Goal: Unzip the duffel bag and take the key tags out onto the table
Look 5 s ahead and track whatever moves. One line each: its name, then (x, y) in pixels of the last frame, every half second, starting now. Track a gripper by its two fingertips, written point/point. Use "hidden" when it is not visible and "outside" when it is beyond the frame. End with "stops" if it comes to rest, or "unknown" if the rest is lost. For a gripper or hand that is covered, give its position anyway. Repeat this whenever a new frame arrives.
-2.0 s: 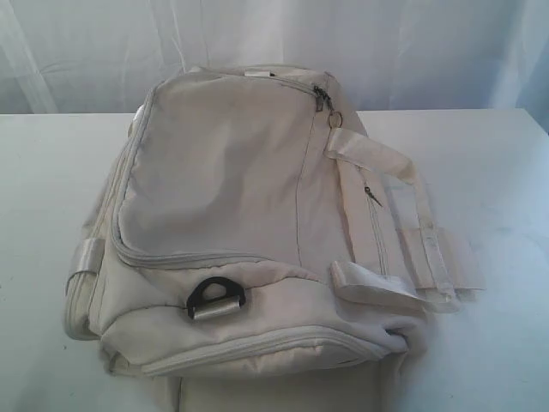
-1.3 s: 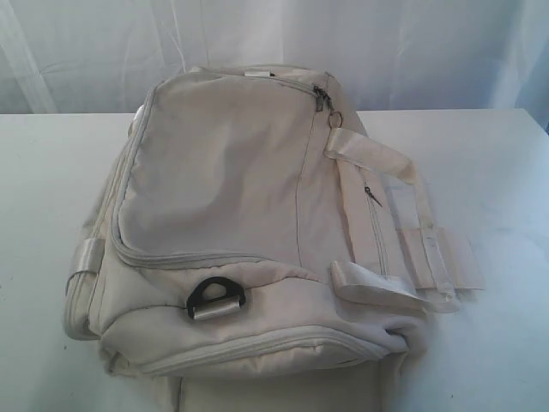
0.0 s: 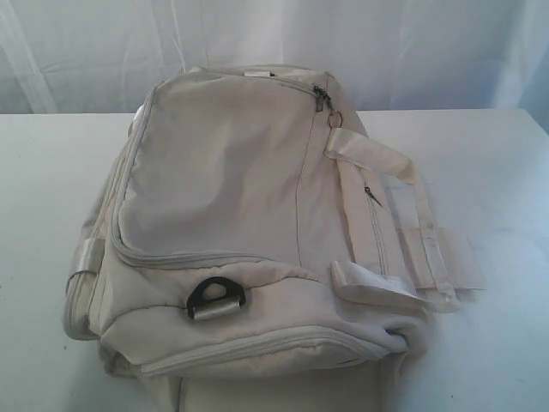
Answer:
robot's left gripper: outside outside outside outside outside outside outside (89, 79)/(92, 79) (255, 60)/(257, 62) (306, 59)/(320, 99) (313, 72)/(332, 109)
robot's right gripper: outside outside outside outside (384, 95)/(384, 95) (348, 109)/(364, 99) (330, 136)/(359, 120) (343, 148)/(344, 148) (361, 123)/(361, 123) (363, 111)/(364, 111) (363, 110)/(363, 110)

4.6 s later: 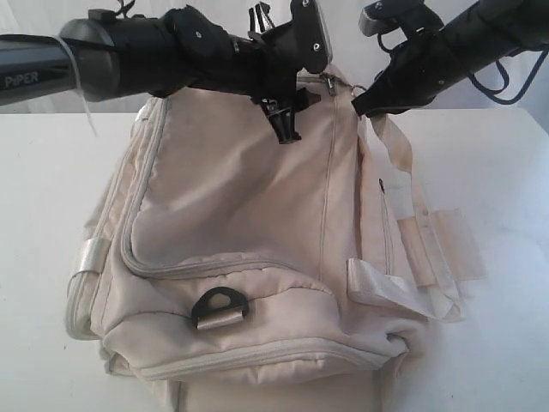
robot's left gripper: (310, 61)/(325, 101) (313, 74)/(334, 109) (316, 73)/(342, 104) (315, 72)/(342, 100) (323, 78)/(334, 89) (324, 74)/(332, 85) (318, 67)/(326, 78) (301, 58)/(309, 68) (266, 46)/(268, 48) (317, 6)/(320, 7) (250, 73)/(253, 73)
robot's right gripper: (364, 111)/(364, 111) (362, 110)/(363, 110) (361, 108)/(362, 108) (361, 102)/(361, 102) (361, 101)/(362, 101) (363, 100)/(363, 100) (363, 99)/(363, 99) stops

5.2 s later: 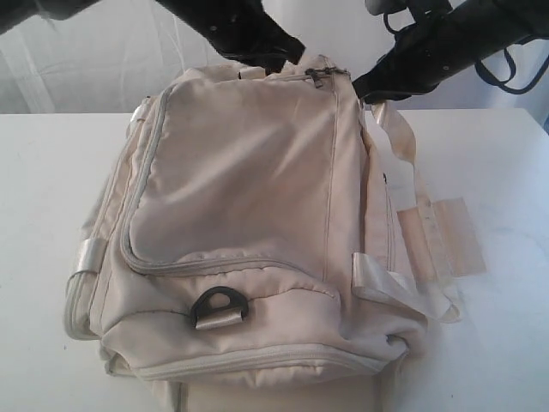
robot's left gripper: (283, 65)/(285, 66) (292, 70)/(334, 70) (300, 84)/(336, 82) (314, 80)/(316, 80) (299, 75)/(310, 78) (299, 92)/(326, 99) (308, 91)/(318, 94) (286, 69)/(295, 73) (268, 62)/(280, 77) (283, 70)/(297, 96) (286, 81)/(294, 99)

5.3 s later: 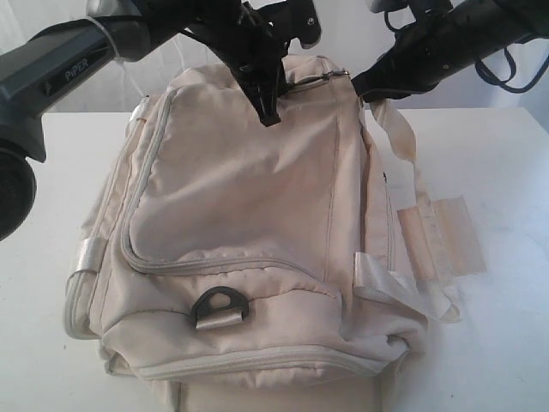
beige duffel bag: (258, 235) (258, 234) (257, 234) (257, 234) (256, 234) (256, 235) (256, 237) (256, 237) (257, 238) (261, 239) (268, 241)
robot's left gripper: (286, 87)/(288, 91) (268, 81)/(269, 85) (243, 69)/(245, 73) (206, 66)/(209, 69) (175, 72)/(177, 75) (179, 74)/(181, 77) (183, 76)/(186, 79) (185, 77)/(188, 80) (191, 78)/(194, 81) (193, 79)/(196, 82) (213, 83)/(216, 85)
robot's right gripper: (362, 95)/(362, 95) (362, 95)/(362, 95) (362, 95)/(362, 95) (362, 95)/(362, 94) (360, 94)/(361, 94) (359, 92)/(363, 90) (310, 57)/(332, 34) (289, 91)/(309, 55) (291, 83)/(293, 79) (313, 77)/(314, 76) (336, 75)/(337, 74)

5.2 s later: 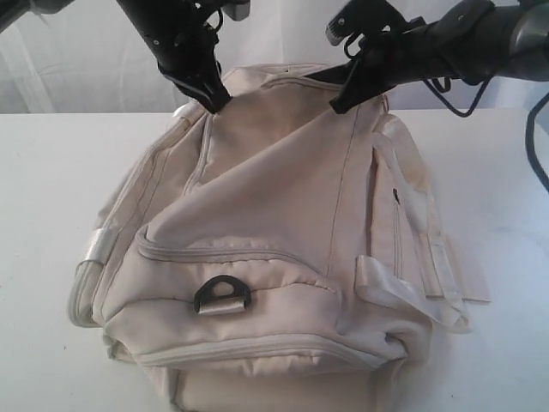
beige duffel bag: (271, 242) (288, 243) (302, 244) (303, 244) (302, 245) (301, 244) (300, 243) (300, 243) stops
robot's left gripper: (217, 107)/(219, 110) (228, 100)/(230, 102) (227, 129)/(229, 130) (212, 151)/(215, 153) (204, 165)/(206, 167) (195, 166)/(197, 168) (197, 167)/(200, 169) (198, 167)/(201, 169) (205, 162)/(208, 164) (206, 172)/(208, 174) (198, 181)/(201, 183)
robot's right gripper: (350, 77)/(351, 76) (380, 84)/(381, 83) (405, 93)/(406, 93) (407, 97)/(408, 96) (402, 99)/(408, 97) (399, 63)/(424, 43) (327, 89)/(334, 50) (291, 128)/(290, 90) (296, 98)/(297, 96) (308, 76)/(308, 74) (315, 68)/(315, 67)

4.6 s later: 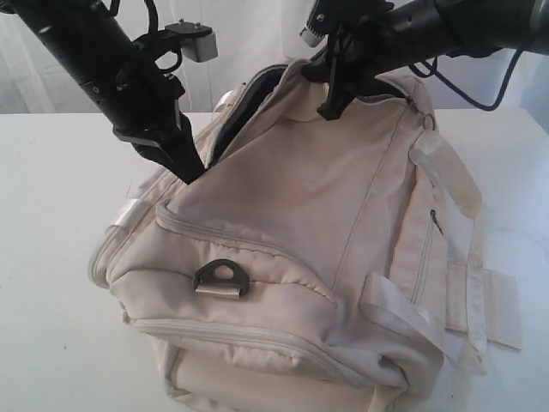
beige duffel bag: (303, 240) (304, 240) (306, 241) (308, 243) (307, 243) (307, 243) (306, 244) (296, 241) (247, 228) (231, 224) (230, 223)
robot's left gripper: (202, 180)/(204, 182) (193, 171)/(196, 172) (172, 166)/(175, 168) (179, 184)/(182, 186) (151, 168)/(154, 170) (153, 202)/(187, 221) (88, 191)/(139, 210) (133, 280)/(165, 285) (46, 174)/(53, 178) (38, 78)/(63, 111) (28, 56)/(82, 95)
robot's right gripper: (310, 74)/(310, 72) (315, 68)/(316, 67) (310, 71)/(311, 69) (306, 72)/(307, 71) (309, 67)/(311, 65) (319, 42)/(360, 9) (329, 56)/(369, 34) (328, 87)/(364, 67) (328, 84)/(364, 63) (328, 70)/(366, 49) (328, 73)/(366, 53)

